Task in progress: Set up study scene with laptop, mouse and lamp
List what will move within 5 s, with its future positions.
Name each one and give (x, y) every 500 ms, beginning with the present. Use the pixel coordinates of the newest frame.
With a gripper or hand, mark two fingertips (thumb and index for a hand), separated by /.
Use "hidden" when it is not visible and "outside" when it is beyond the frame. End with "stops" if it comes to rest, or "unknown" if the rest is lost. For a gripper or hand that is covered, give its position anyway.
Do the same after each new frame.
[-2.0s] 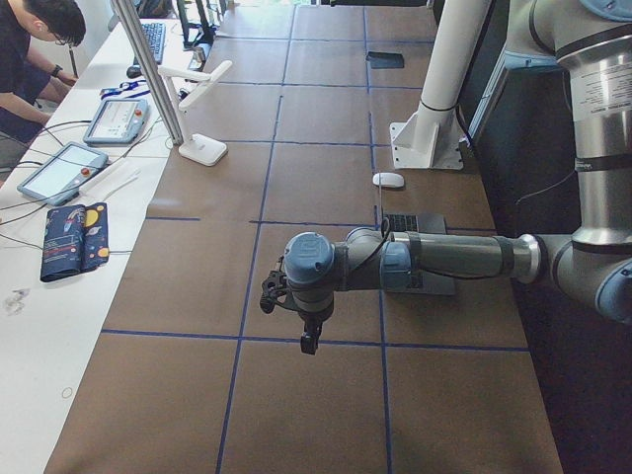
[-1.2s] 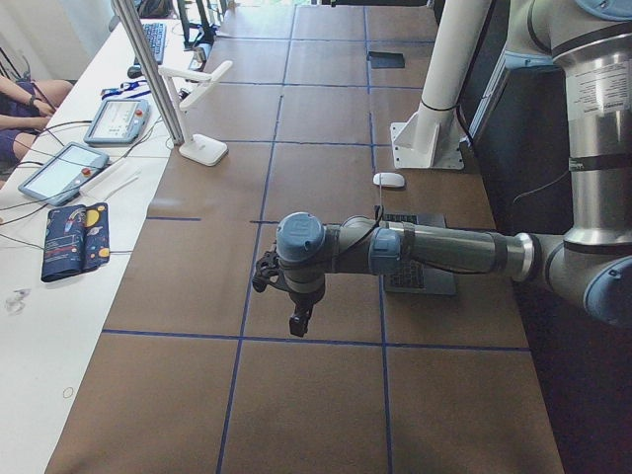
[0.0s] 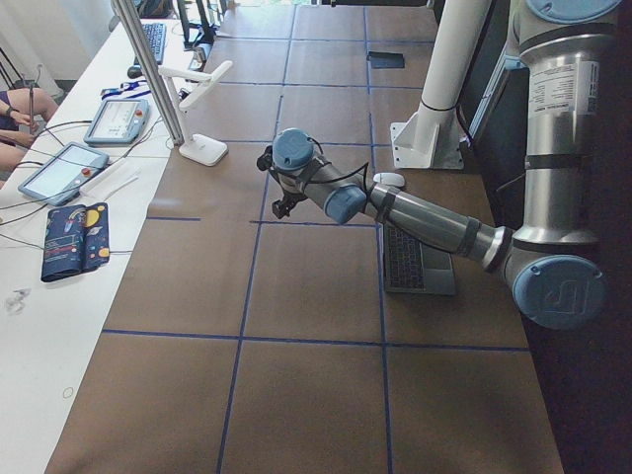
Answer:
grey laptop: (415, 249) (415, 249) (415, 249) (416, 248) (418, 248) (420, 247) (385, 237) (348, 226) (314, 214) (294, 198) (273, 182)
human hand on the right: (25, 123)/(33, 123) (23, 130)/(31, 132) (22, 133)/(29, 136) (23, 134)/(30, 137) (25, 134)/(32, 137) (27, 133)/(34, 136) (27, 134)/(35, 137) (27, 134)/(35, 137) (26, 134)/(34, 137) (23, 131)/(31, 134) (19, 129)/(27, 131)
robot's left gripper: (288, 212)/(312, 192) (325, 175)/(352, 162) (348, 195)/(376, 186) (363, 207)/(391, 198) (366, 215)/(392, 207) (376, 212)/(380, 211) (368, 198)/(370, 198) (336, 181)/(337, 181) (279, 166)/(280, 166) (239, 138)/(240, 138) (230, 128)/(232, 128)

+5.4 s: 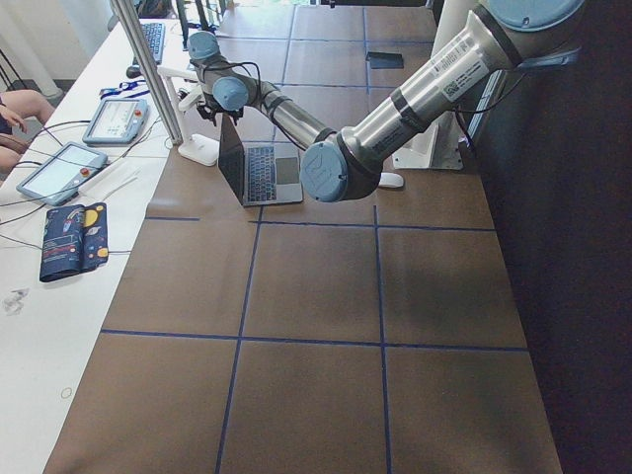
human hand on the right: (17, 126)/(25, 129) (18, 136)/(26, 139) (18, 143)/(26, 146) (17, 142)/(25, 145) (15, 135)/(23, 139) (12, 126)/(20, 128) stops
robot's left gripper: (219, 126)/(236, 125) (216, 141)/(243, 136) (237, 182)/(261, 165) (261, 272)/(277, 243) (278, 299)/(290, 267) (278, 299)/(291, 267) (279, 299)/(291, 267) (281, 298)/(293, 266) stops
robot's right gripper: (335, 6)/outside (335, 6)/outside (334, 6)/outside (331, 9)/(329, 3) (341, 23)/(343, 17) (355, 42)/(357, 36) (368, 45)/(369, 38) (373, 48)/(373, 40) (378, 55)/(378, 47) (378, 56)/(379, 50) (378, 55)/(378, 54)

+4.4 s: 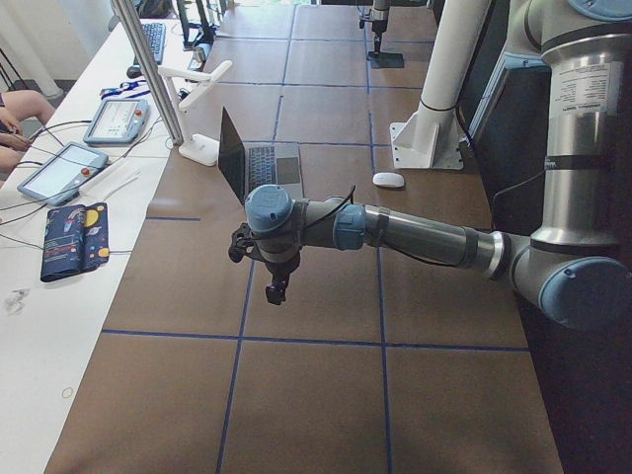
black mouse pad: (385, 60) (379, 64) (373, 67) (367, 71) (329, 91) (300, 106) (278, 118) (269, 125) (269, 129) stops
robot's left gripper: (282, 298)/(295, 266) (283, 298)/(296, 265) (286, 297)/(298, 265) (286, 297)/(298, 264) (286, 293)/(297, 261) (286, 292)/(297, 259) (286, 291)/(297, 259) (286, 290)/(297, 258) (283, 274)/(297, 243) (298, 228)/(309, 200) (331, 193)/(337, 169)
robot's right gripper: (378, 56)/(378, 49) (378, 56)/(378, 53) (376, 57)/(377, 56) (359, 62)/(359, 62) (324, 79)/(324, 79) (277, 106)/(277, 106) (261, 113)/(261, 113) (259, 116)/(262, 113) (259, 101)/(263, 95) (275, 66)/(275, 59) (309, 19)/(303, 11)

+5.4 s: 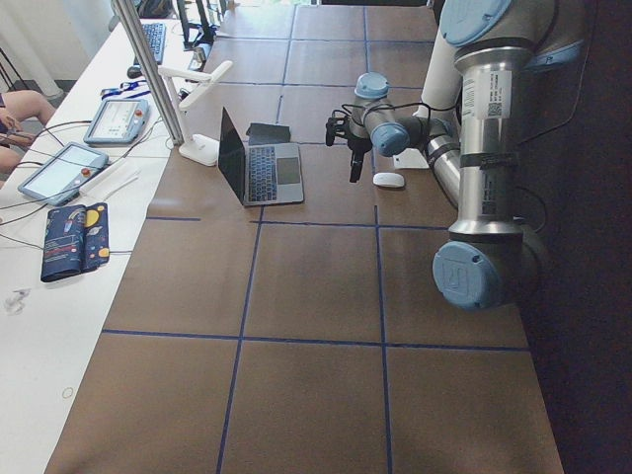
white computer mouse: (388, 180) (388, 180) (388, 180) (388, 180) (379, 172) (365, 158) (351, 145) (310, 129) (275, 121) (270, 125) (268, 131)
robot's left gripper: (354, 181)/(356, 159) (386, 180)/(387, 161) (389, 184)/(390, 167) (389, 186)/(390, 170) (389, 185)/(389, 173) (386, 178)/(386, 166) (355, 154)/(356, 142) (311, 134)/(313, 124) (276, 128)/(278, 118) (268, 132)/(270, 120) (270, 126)/(273, 110)

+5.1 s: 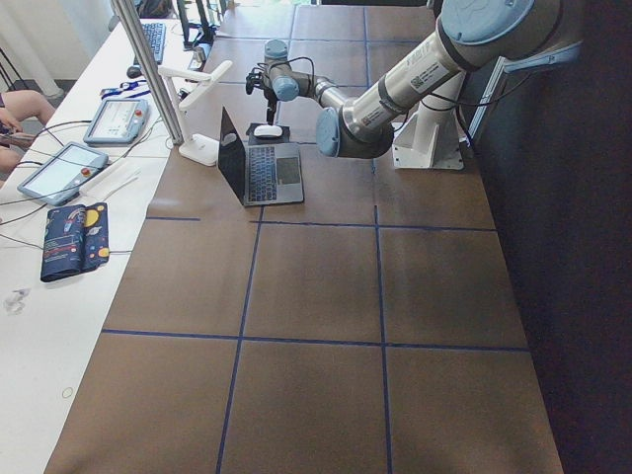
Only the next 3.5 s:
robot's left gripper: (271, 126)/(274, 110) (282, 136)/(286, 119) (287, 154)/(296, 137) (267, 205)/(282, 186) (267, 281)/(282, 253) (301, 330)/(308, 296) (312, 343)/(317, 307) (312, 342)/(318, 306)

